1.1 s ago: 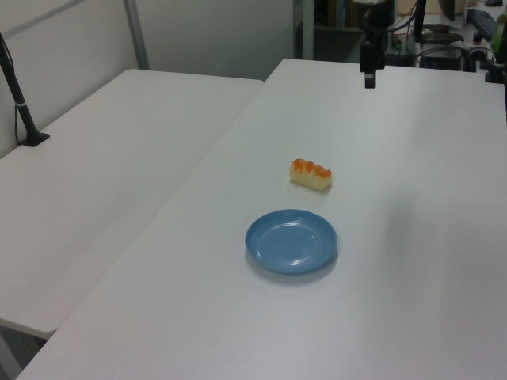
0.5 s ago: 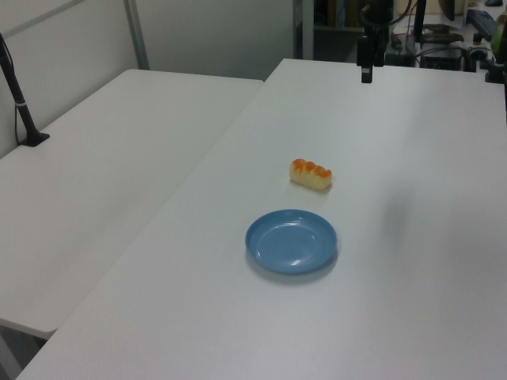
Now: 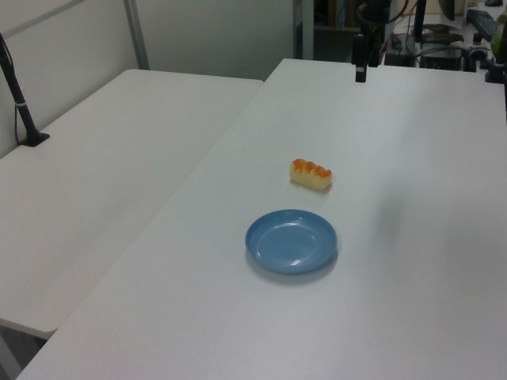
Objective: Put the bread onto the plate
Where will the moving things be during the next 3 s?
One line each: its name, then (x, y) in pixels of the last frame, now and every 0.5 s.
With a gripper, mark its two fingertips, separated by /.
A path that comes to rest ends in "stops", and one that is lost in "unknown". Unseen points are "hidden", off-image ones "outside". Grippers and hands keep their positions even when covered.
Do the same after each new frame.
bread roll: (311, 174) (311, 174) (311, 174) (310, 175) (307, 180) (302, 189) (301, 225)
gripper: (373, 68)/(362, 83) (352, 86)/(337, 99) (325, 142)/(308, 157) (312, 169)/(295, 185) (307, 172)/(303, 176) (300, 177)/(296, 181) (302, 215)/(294, 227)

